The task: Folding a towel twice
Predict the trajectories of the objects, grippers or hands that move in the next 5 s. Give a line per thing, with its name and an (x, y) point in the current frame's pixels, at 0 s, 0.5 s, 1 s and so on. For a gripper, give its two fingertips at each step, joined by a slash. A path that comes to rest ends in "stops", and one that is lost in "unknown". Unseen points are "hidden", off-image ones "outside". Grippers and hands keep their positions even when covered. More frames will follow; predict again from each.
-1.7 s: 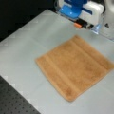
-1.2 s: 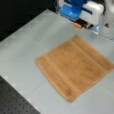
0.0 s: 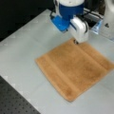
gripper: (67, 33)/(75, 43) (58, 47)/(63, 61) (57, 62)/(59, 77) (61, 69)/(62, 85) (60, 75)/(61, 92) (61, 81)/(61, 98) (65, 87)/(64, 104) (69, 87)/(69, 104) (68, 87)/(68, 104) (67, 88)/(68, 105) (68, 89)/(68, 106)

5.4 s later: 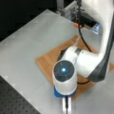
brown towel: (75, 67) (75, 67) (75, 67) (75, 66) (75, 65) (76, 63) (79, 60) (80, 59) (82, 59) (84, 59) (85, 58)
gripper: (68, 89)/(68, 106) (69, 92)/(69, 103) (71, 95)/(71, 96) (72, 90)/(72, 91) (74, 87)/(75, 88) (80, 78)/(80, 78) (90, 68)/(90, 68) (95, 66)/(95, 66) (100, 63)/(100, 64) (106, 57)/(107, 58) (109, 60)/(109, 61)

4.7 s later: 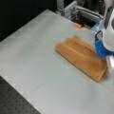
gripper: (107, 58)/(108, 59) (110, 62)/(110, 62) (111, 63)/(111, 64) (112, 62)/(112, 63) (112, 57)/outside (112, 50)/outside (109, 46)/outside (100, 52)/(106, 66) (95, 60)/(101, 75) (95, 66)/(103, 81) (97, 71)/(105, 86)

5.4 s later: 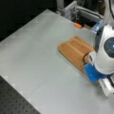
brown towel: (86, 59) (86, 59) (86, 59) (86, 59) (86, 59) (87, 59) (87, 58) (86, 53) (83, 51) (81, 49) (78, 48)
gripper: (95, 73)/(102, 88) (95, 74)/(101, 89) (96, 75)/(103, 89) (96, 75)/(103, 89) (97, 76)/(102, 88) (98, 81)/(99, 82) (99, 75)/(100, 77) (95, 59)/(96, 60) (86, 51)/(87, 52) (77, 47)/(78, 47) (72, 47)/(73, 47)

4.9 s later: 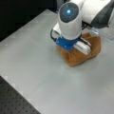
brown towel: (79, 49) (77, 47) (75, 46) (75, 46) stops
gripper: (73, 47)/(74, 47) (67, 46)/(68, 46) (63, 43)/(64, 44) (64, 47)/(65, 47) (64, 48)/(65, 48) (63, 48)/(64, 48) (58, 46)/(64, 49) (52, 41)/(63, 45) (53, 32)/(64, 37) (58, 31)/(70, 35) (70, 35)/(83, 42)

